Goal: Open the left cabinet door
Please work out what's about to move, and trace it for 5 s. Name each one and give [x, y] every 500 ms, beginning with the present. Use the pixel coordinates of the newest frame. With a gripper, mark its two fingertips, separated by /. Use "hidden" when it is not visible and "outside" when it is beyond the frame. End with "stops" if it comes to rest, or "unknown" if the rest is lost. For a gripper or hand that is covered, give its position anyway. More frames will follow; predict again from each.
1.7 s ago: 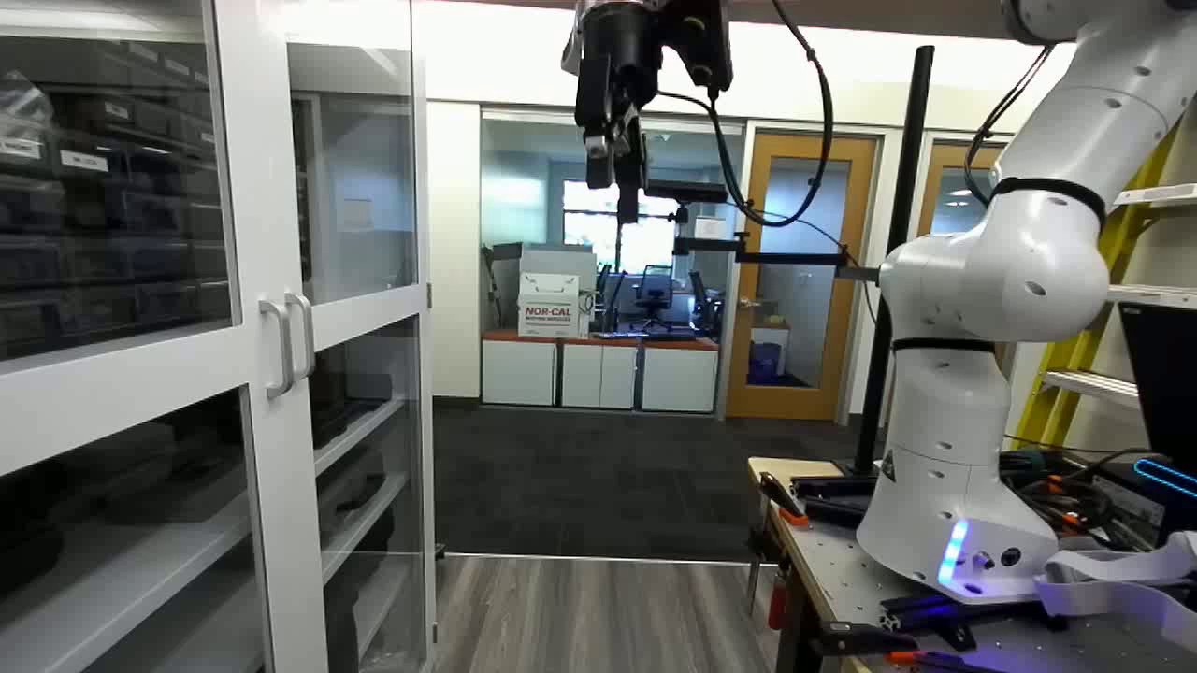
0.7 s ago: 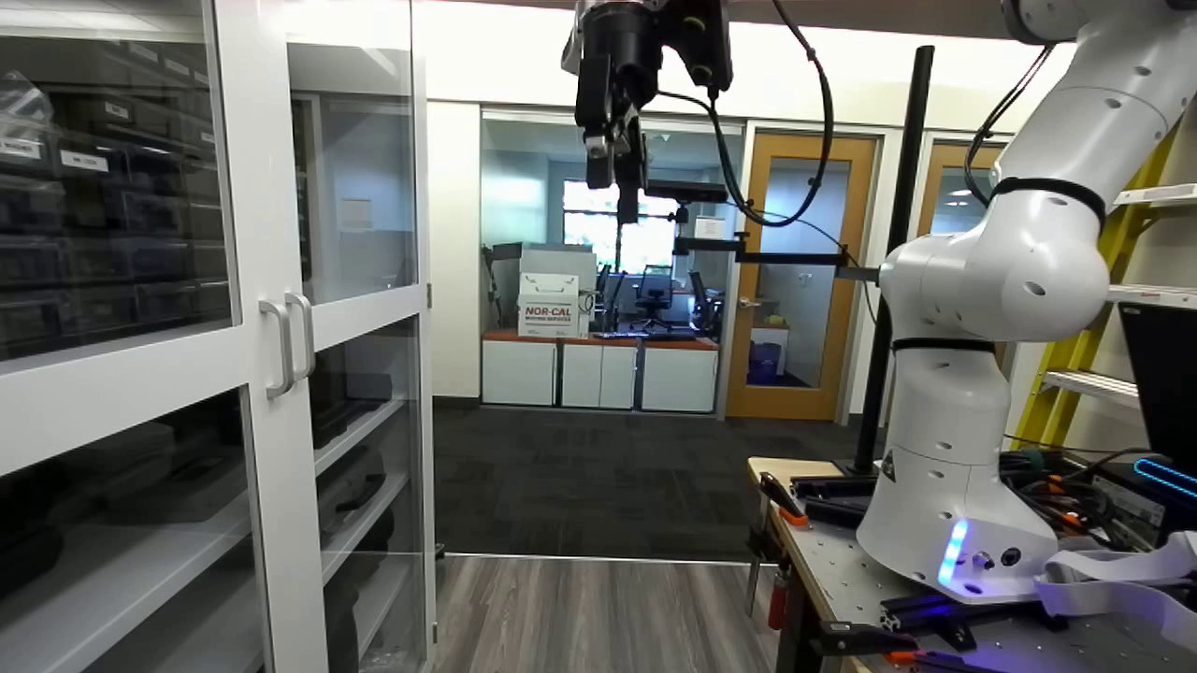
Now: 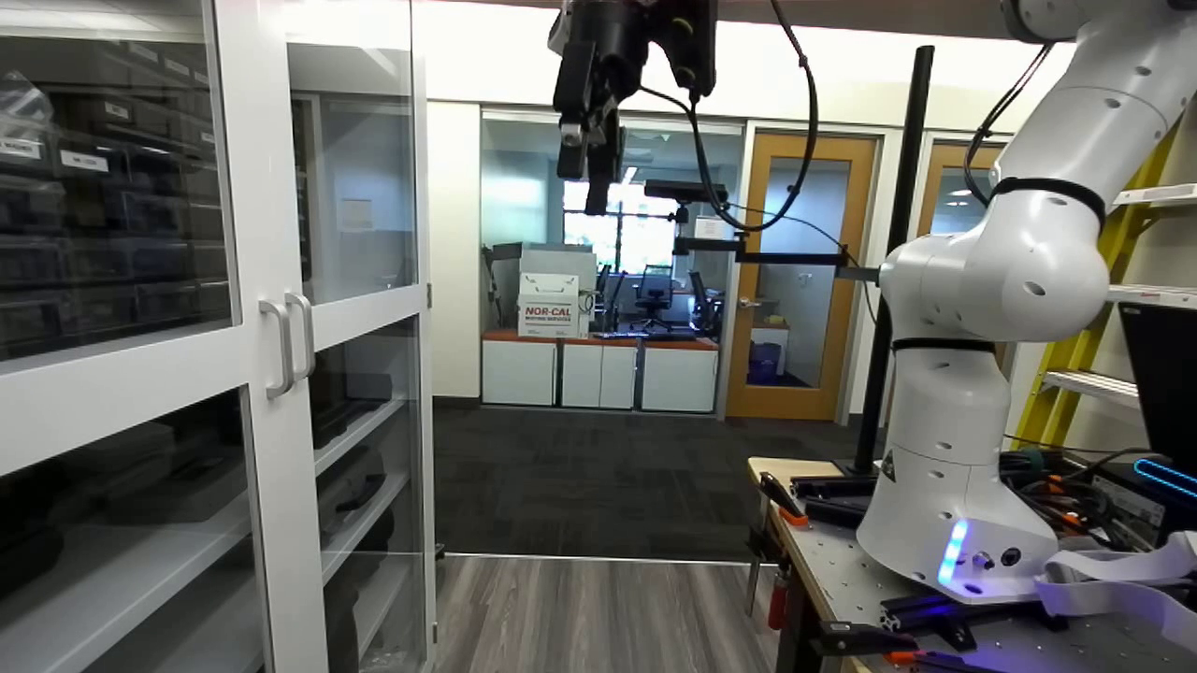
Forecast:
gripper: [592, 214]/[569, 180] [536, 206]/[513, 174] [480, 220]/[452, 197] [468, 232]/[439, 215] [465, 232]/[436, 218] [438, 248]/[409, 246] [410, 265]/[378, 272] [369, 262]/[330, 272] [332, 273]/[286, 285] [317, 299]/[267, 312] [304, 310]/[253, 325]

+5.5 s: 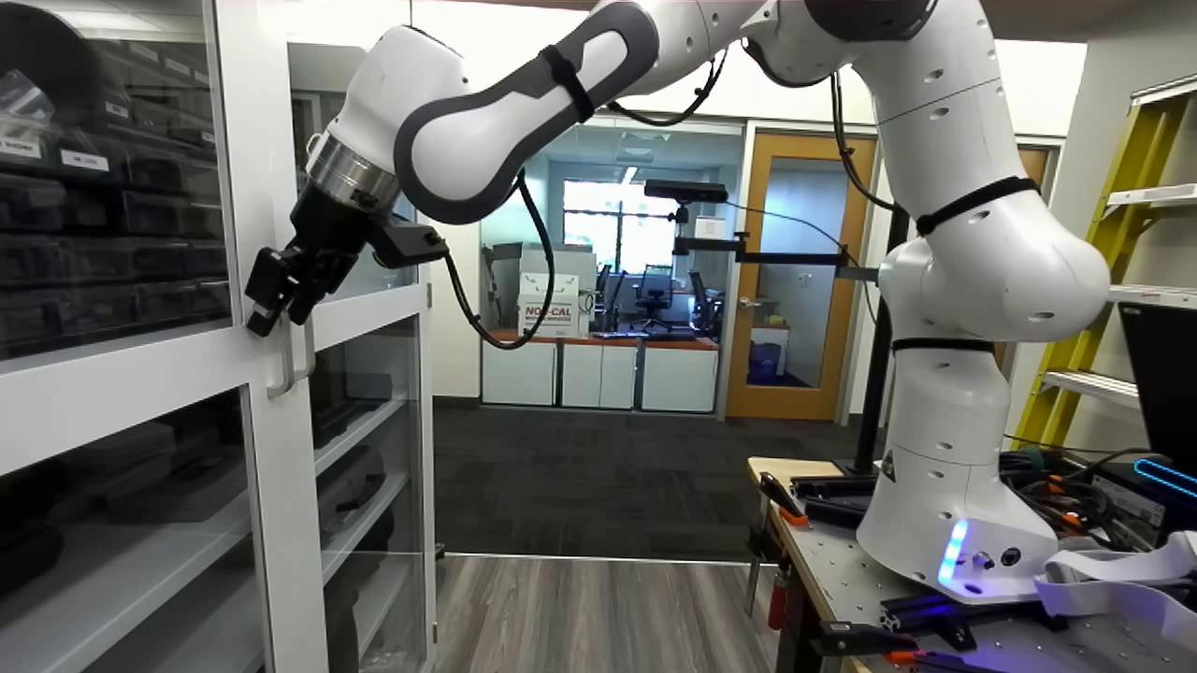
white-framed glass cabinet door: [142, 355] [142, 355] [147, 356] [159, 359] [176, 362] [200, 367] [213, 369] stops
gripper: [292, 318]/[256, 329] [275, 322]/[264, 325] [278, 323]/[269, 325] [303, 324]/[294, 327] [351, 328]/[342, 331] [398, 334]/[389, 336] [424, 337]/[414, 339] [442, 316]/[422, 323] [476, 261]/[441, 275] [513, 226]/[480, 239] [539, 193]/[513, 195]

